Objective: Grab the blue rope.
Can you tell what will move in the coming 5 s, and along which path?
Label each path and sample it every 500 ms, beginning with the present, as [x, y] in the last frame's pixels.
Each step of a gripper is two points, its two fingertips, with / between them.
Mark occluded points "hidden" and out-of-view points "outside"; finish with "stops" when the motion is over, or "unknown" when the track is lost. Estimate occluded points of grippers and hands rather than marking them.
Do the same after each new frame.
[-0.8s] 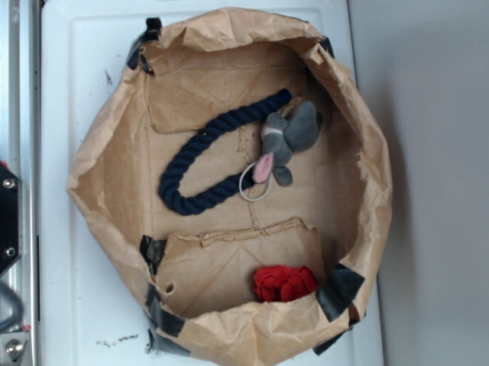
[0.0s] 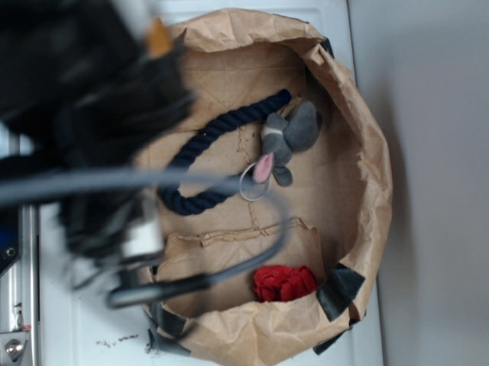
blue rope: [214, 156] [214, 156] [214, 156] [214, 156] [212, 158] [215, 156] [221, 154] [225, 153] [225, 153] [225, 153] [228, 155]
gray plush mouse: [284, 142] [284, 142] [284, 142] [284, 142] [286, 143] [289, 144] [291, 144] [292, 144] [292, 144] [292, 144] [302, 148]
black robot gripper: [130, 240]/[122, 145] [188, 217]/[183, 135] [227, 200]/[227, 130] [221, 188]/[219, 126] [219, 187]/[221, 133] [225, 181]/[227, 137] [231, 168]/[228, 124] [237, 152]/[229, 103] [245, 149]/[235, 90] [253, 153]/[243, 91] [264, 168]/[257, 109]

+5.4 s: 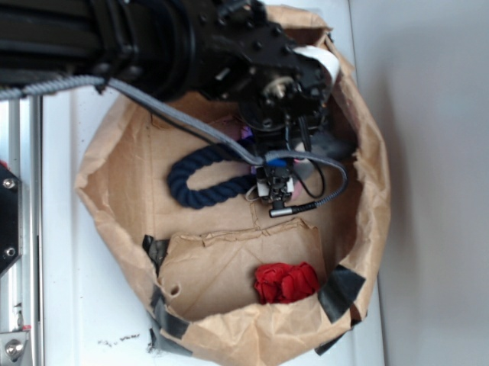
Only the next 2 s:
blue rope: [232, 158] [234, 155] [235, 154] [222, 156] [209, 159]
black robot gripper: [273, 181]/[269, 126] [278, 174]/[275, 133] [280, 168]/[277, 138] [265, 169]/[262, 141] [252, 171]/[249, 143]

